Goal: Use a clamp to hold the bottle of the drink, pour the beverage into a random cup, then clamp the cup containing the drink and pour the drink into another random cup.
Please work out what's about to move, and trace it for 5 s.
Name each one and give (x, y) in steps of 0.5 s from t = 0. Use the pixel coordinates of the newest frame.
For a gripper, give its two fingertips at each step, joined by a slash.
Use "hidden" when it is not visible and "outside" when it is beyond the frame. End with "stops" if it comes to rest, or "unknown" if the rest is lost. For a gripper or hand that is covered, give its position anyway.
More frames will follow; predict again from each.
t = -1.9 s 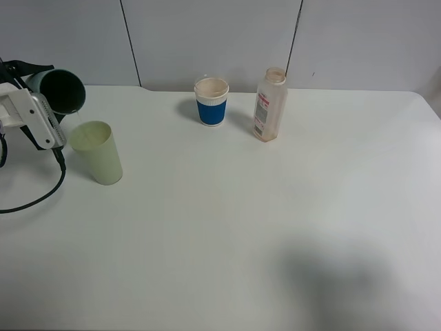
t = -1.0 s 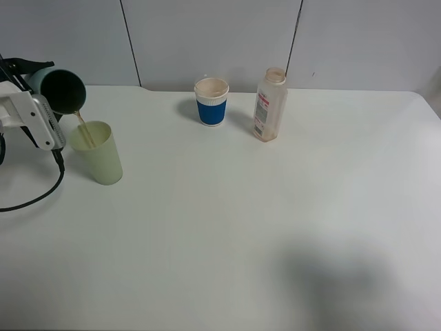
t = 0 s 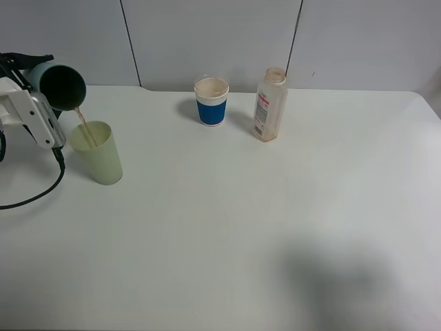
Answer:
black robot gripper: (52, 57)/(64, 105) (52, 54)/(63, 103) (51, 52)/(62, 102) (51, 52)/(62, 102) (52, 52)/(61, 102) (52, 51)/(59, 102) (50, 46)/(56, 97) (50, 46)/(55, 97) (51, 46)/(54, 97) (53, 46)/(52, 97) (54, 46)/(50, 97)

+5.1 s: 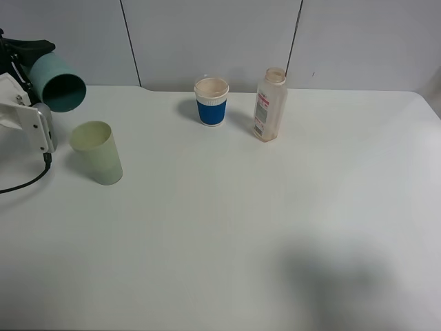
teal plastic cup: (56, 82) (56, 82) (50, 72) (37, 60) (30, 62) (30, 80) (29, 98) (38, 112) (50, 117) (62, 121) (62, 122)
black robot gripper: (54, 46)/(50, 97) (53, 46)/(50, 97) (45, 43)/(61, 92) (32, 50)/(67, 82) (31, 66)/(65, 85) (34, 83)/(65, 100) (33, 98)/(62, 115) (42, 109)/(69, 125) (51, 118)/(77, 135) (60, 132)/(84, 150) (59, 131)/(86, 149)

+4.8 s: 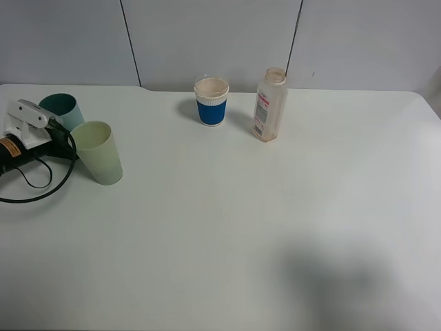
black robot gripper: (61, 132)/(85, 151) (58, 128)/(89, 147) (55, 120)/(92, 137) (51, 99)/(89, 111) (43, 77)/(81, 86) (24, 53)/(67, 60) (6, 23)/(28, 29) (8, 14)/(26, 20) (20, 15)/(44, 23) (32, 17)/(61, 25) (7, 10)/(32, 12)

